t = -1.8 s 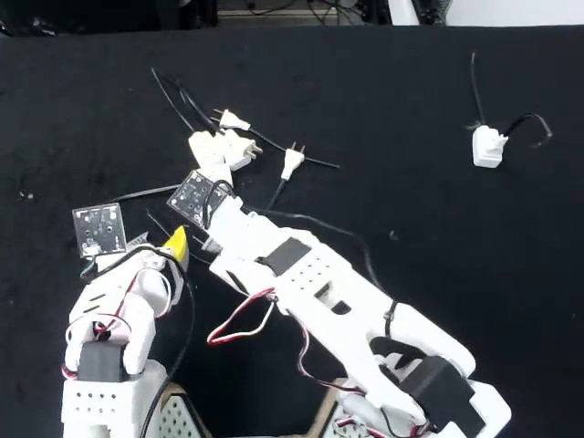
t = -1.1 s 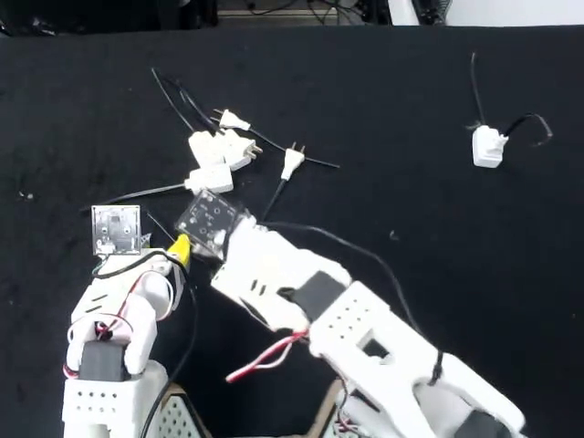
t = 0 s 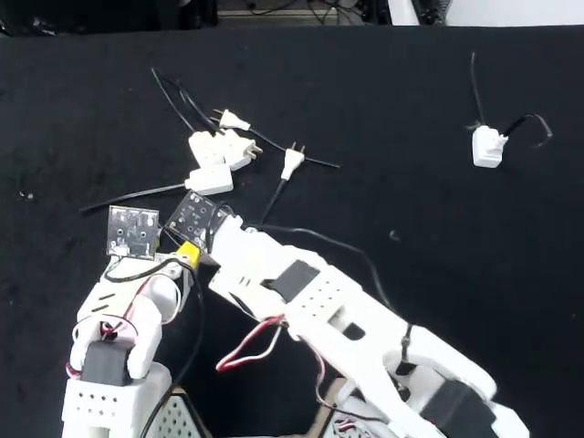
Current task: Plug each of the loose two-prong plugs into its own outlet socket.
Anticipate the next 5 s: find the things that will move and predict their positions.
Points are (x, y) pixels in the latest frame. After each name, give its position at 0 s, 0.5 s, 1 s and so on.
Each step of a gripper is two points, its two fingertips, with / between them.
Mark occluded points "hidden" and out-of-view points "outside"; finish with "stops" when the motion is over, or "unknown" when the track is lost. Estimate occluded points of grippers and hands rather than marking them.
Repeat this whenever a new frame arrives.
white two-prong plug with black cord: (208, 255) hidden hidden (294, 245) (330, 261) (336, 267) (330, 266) (318, 270) (318, 278) (322, 289) (324, 295)
left gripper: (195, 243)/(166, 240) (197, 241)/(169, 240) (199, 238)/(170, 240) (182, 235)/(149, 236) stops
right gripper: (215, 248)/(206, 264) (227, 253)/(217, 268) (232, 253)/(221, 267) (303, 238)/(291, 255) (339, 255)/(328, 271) (343, 260)/(334, 276) (338, 257)/(328, 275) (325, 263)/(316, 279) (326, 271)/(316, 287) (329, 281)/(319, 298) (331, 286)/(321, 304)

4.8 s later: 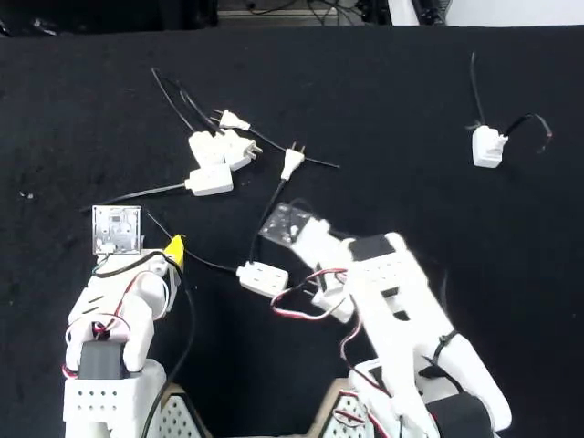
white two-prong plug with black cord: (324, 296) (325, 293) (324, 294) (322, 297) (319, 300) (279, 288) (238, 276) (211, 262) (202, 256) (200, 253) (197, 247)
right gripper: (330, 287)/(320, 305) (331, 285)/(321, 302) (330, 286)/(320, 303) (328, 289)/(318, 306) (325, 292)/(316, 309) (285, 280)/(276, 297) (244, 268)/(236, 284) (218, 254)/(210, 270) (210, 249)/(202, 264) (208, 245)/(200, 261) (206, 240)/(197, 256)

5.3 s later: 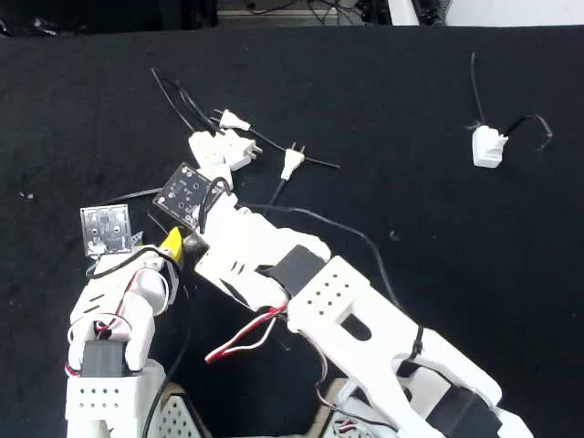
white two-prong plug with black cord: (195, 244) (194, 241) (199, 249) hidden hidden (203, 237) (218, 246) (244, 260) (265, 270) stops
left gripper: (177, 227)/(143, 232) (177, 227)/(143, 232) (170, 226)/(137, 233) (171, 232)/(139, 232) (173, 233)/(142, 231) (177, 229)/(145, 232) (180, 231)/(153, 236) (182, 238)/(165, 242) (182, 244)/(174, 246) stops
right gripper: (204, 237)/(195, 253) (203, 235)/(194, 250) (207, 242)/(198, 257) (199, 252)/(190, 267) (196, 254)/(188, 269) (206, 240)/(197, 255) (225, 239)/(218, 255) (248, 252)/(243, 268) (267, 261)/(263, 279) stops

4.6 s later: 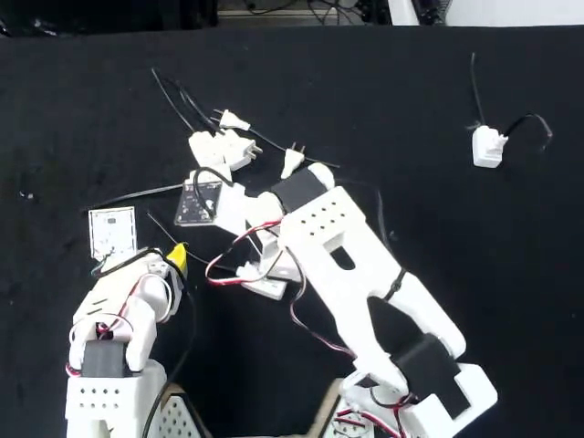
white two-prong plug with black cord: (266, 266) (266, 268) (265, 271) (265, 272) (266, 273) stops
white outlet socket with black cord: (263, 279) (263, 279) (262, 281) (262, 282) (264, 283) (269, 287) (270, 289) (266, 286) stops
right gripper: (268, 257)/(265, 275) (268, 259)/(264, 276) (267, 262)/(263, 279) (266, 264)/(263, 281) (268, 265)/(264, 282) (271, 268)/(268, 285) (272, 269)/(269, 286) (270, 267)/(267, 284) stops

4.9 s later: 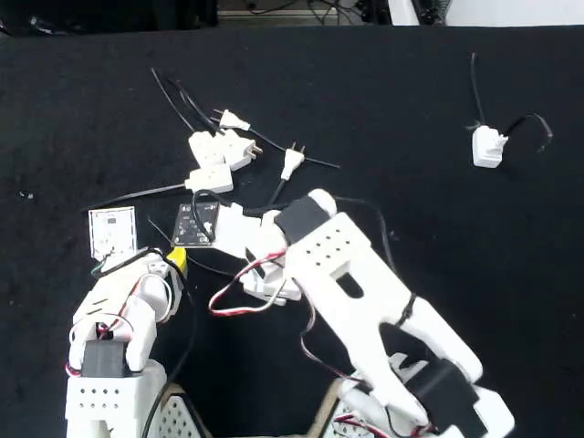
white two-prong plug with black cord: (268, 276) (264, 278) (259, 275) (264, 274) (268, 274) (269, 268) (274, 266) hidden hidden hidden hidden
left gripper: (182, 244)/(174, 246) (181, 246)/(172, 249) (177, 248)/(170, 252) (146, 238)/(139, 243) (114, 228)/(107, 234) (108, 226)/(101, 233) stops
right gripper: (269, 268)/(266, 286) (265, 269)/(260, 287) (261, 266)/(255, 284) (266, 266)/(260, 283) (270, 266)/(264, 283) (270, 259)/(263, 277) (276, 258)/(269, 275) (300, 243)/(293, 260) (342, 216)/(332, 231) (416, 175)/(401, 185) (469, 153)/(452, 159)

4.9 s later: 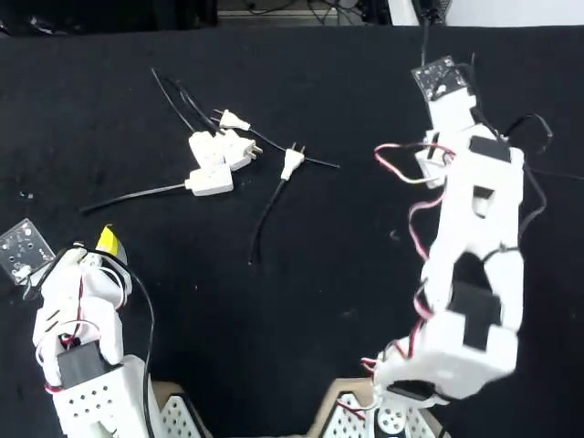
left gripper: (108, 226)/(101, 233) (108, 226)/(101, 233) (108, 226)/(101, 233) (108, 226)/(101, 233) (108, 226)/(101, 233) (108, 226)/(101, 233) (108, 226)/(101, 233) (107, 226)/(101, 232) (107, 223)/(100, 229) (106, 221)/(98, 226) (102, 213)/(95, 218)
right gripper: (467, 151)/(450, 158) (475, 159)/(458, 162) (475, 158)/(458, 161) (486, 161)/(454, 158) (479, 136)/(444, 134) (459, 108)/(422, 108) (418, 97)/(381, 103) (324, 154)/(291, 169) (316, 167)/(283, 184) (309, 180)/(274, 198) (304, 188)/(269, 207)

